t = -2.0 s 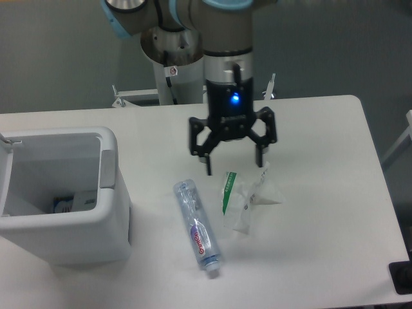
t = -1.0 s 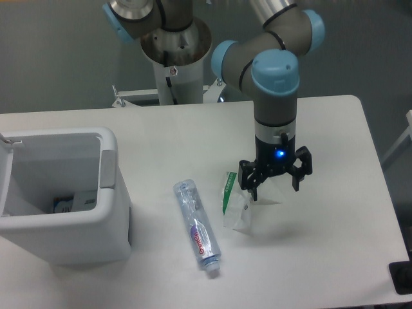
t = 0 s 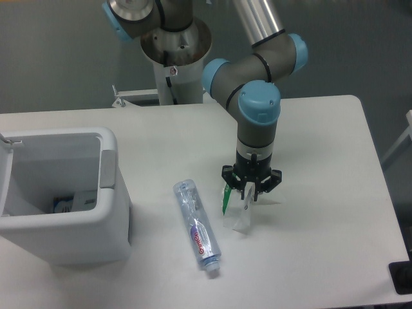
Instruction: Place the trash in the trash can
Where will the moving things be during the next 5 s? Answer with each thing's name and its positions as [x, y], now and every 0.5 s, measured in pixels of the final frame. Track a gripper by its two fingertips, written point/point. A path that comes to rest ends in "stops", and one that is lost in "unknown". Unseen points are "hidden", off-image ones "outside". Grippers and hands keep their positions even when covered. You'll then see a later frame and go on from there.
clear plastic wrapper with green stripe: [247, 201] [252, 216] [259, 225] [231, 189] [166, 143] [76, 134] [44, 171] [45, 185] [66, 188] stops
gripper: [254, 198]/[240, 197] [261, 199]/[261, 199] [270, 200]/[270, 200] [244, 155]/[244, 155] [175, 90]/[175, 90] [67, 105]/[67, 105] [29, 144]/[29, 144] [31, 168]/[31, 168] [75, 164]/[31, 138] [213, 154]/[163, 145] [265, 203]/[227, 208]

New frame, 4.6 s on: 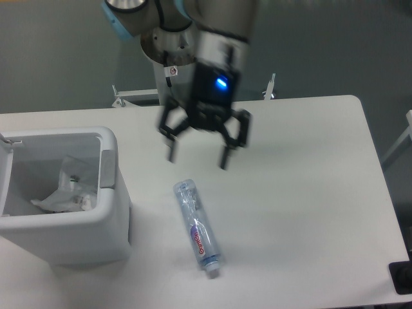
clear plastic water bottle: [198, 226] [198, 226] [198, 226] [198, 226] [198, 226] [198, 226] [198, 226] [207, 218] [225, 203] [223, 183] [156, 167]
gripper: [226, 162]/[178, 155] [267, 209]/[229, 214] [262, 234]/[228, 240] [251, 260]/[217, 269] [243, 266]/[210, 274] [232, 269]/[199, 276] [224, 270]/[208, 274] [222, 271]/[213, 273] [256, 252]/[247, 255] [297, 220]/[284, 223] [159, 203]/[141, 203]

